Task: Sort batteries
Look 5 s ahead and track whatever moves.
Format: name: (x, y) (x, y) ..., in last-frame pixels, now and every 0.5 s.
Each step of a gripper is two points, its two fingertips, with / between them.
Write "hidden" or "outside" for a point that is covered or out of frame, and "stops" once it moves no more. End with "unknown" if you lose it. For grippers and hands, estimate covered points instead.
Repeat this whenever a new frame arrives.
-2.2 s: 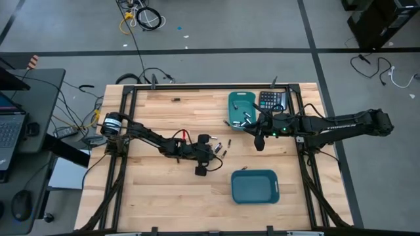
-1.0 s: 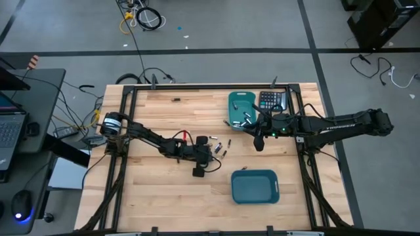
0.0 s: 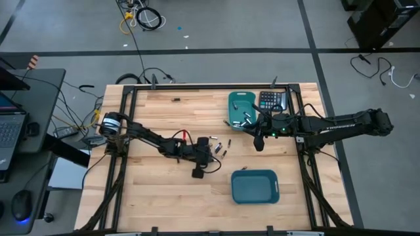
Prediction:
pink and silver battery: (217, 157) (221, 160) (224, 163) (224, 163) hidden hidden hidden hidden hidden hidden hidden
robot's left gripper: (212, 162)/(212, 162) (212, 158)/(212, 158) (212, 157)/(212, 157) (207, 150)/(207, 150) (198, 153)/(198, 153) (184, 154)/(184, 154) (178, 157)/(178, 157) stops
robot's right gripper: (243, 130)/(244, 128) (241, 132)/(242, 129) (236, 136)/(237, 133) (231, 139)/(232, 137) (230, 152)/(232, 150) (224, 161)/(225, 159) stops

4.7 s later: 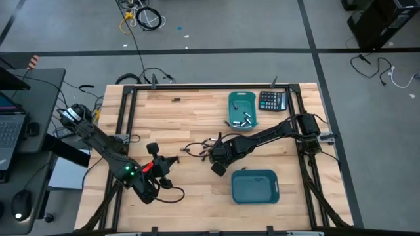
pink and silver battery: hidden hidden hidden (224, 207) (223, 214) (221, 223) (220, 228) stops
robot's left gripper: (178, 157)/(178, 157) (178, 157)/(178, 157) (178, 157)/(178, 157) (178, 157)/(178, 157) (180, 167)/(180, 167) (191, 188)/(191, 188) (200, 202)/(200, 202) (200, 204)/(200, 204) (201, 205)/(201, 205) (203, 201)/(203, 201) (203, 200)/(203, 200)
robot's right gripper: (222, 163)/(225, 159) (224, 163)/(226, 161) (224, 161)/(224, 160) (221, 158)/(221, 158) (221, 186)/(221, 186) (229, 210)/(229, 210) (231, 224)/(231, 224) (232, 229)/(232, 229) (227, 234)/(227, 234) (225, 234)/(225, 234) (222, 226)/(222, 226)

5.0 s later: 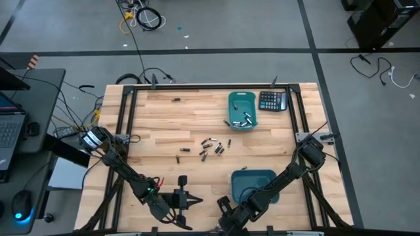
pink and silver battery: (219, 227) (217, 223) (216, 221) hidden hidden hidden (230, 197) stops
robot's left gripper: (203, 200)/(203, 200) (203, 200)/(203, 200) (203, 199)/(203, 199) (203, 199)/(203, 199) (203, 200)/(203, 200) (208, 201)/(208, 201) (224, 200)/(224, 200) (228, 198)/(228, 198) (228, 198)/(228, 198) (226, 197)/(226, 197) (225, 203)/(225, 203)
robot's right gripper: (222, 226)/(222, 226) (221, 222)/(221, 222) (220, 228)/(220, 228) (217, 225)/(217, 225) (211, 213)/(211, 213) (233, 198)/(233, 198) (257, 192)/(257, 192) (257, 196)/(257, 196) (255, 194)/(255, 194) (254, 193)/(254, 193) (250, 188)/(250, 188)

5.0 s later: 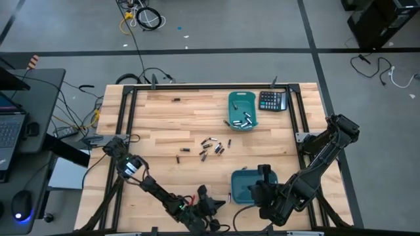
pink and silver battery: (230, 197) (230, 197) (230, 197) (230, 197) (229, 195) (228, 190) (225, 184) stops
robot's left gripper: (225, 203)/(225, 203) (227, 203)/(228, 207) (226, 200)/(229, 205) (226, 199)/(228, 204) (226, 193)/(228, 198) (225, 188)/(227, 193) (222, 183)/(225, 188) (222, 180)/(225, 185) (221, 180)/(222, 181) stops

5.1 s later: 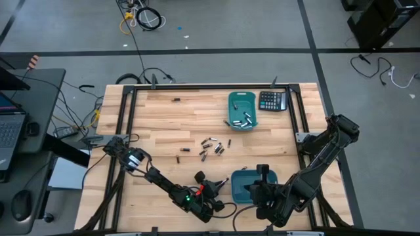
pink and silver battery: (224, 181) (224, 181) (223, 181) (222, 179) (220, 168) (220, 149) (225, 125) (232, 114) (234, 117) (235, 120) (236, 120)
robot's left gripper: (222, 182)/(222, 183) (222, 182)/(222, 183) (222, 181)/(222, 182) (221, 180)/(221, 180) (217, 171)/(217, 172) (216, 148)/(217, 148) (223, 123)/(223, 124) (228, 109)/(228, 109) (230, 112)/(230, 113) (234, 115)/(234, 116) (235, 115)/(236, 117)
robot's right gripper: (246, 187)/(246, 187) (245, 187)/(245, 187) (245, 187)/(245, 187) (245, 187)/(245, 187) (246, 183)/(246, 183) (246, 162)/(246, 162) (259, 139)/(259, 139) (268, 129)/(268, 129) (262, 122)/(262, 122) (260, 115)/(260, 115) (259, 115)/(259, 115)

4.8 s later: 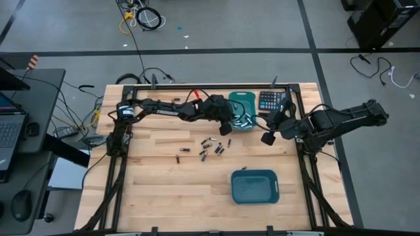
robot's left gripper: (235, 116)/(236, 117) (235, 114)/(236, 117) (229, 113)/(230, 117) (196, 114)/(197, 118) (182, 120)/(184, 124) (178, 120)/(180, 123) stops
robot's right gripper: (259, 115)/(259, 115) (259, 115)/(259, 115) (256, 115)/(256, 115) (234, 122)/(234, 122) (214, 124)/(214, 124) (209, 130)/(209, 130) (210, 132)/(210, 132) (213, 139)/(213, 136) (211, 139)/(211, 135) (211, 140)/(211, 135) (213, 142)/(214, 138)

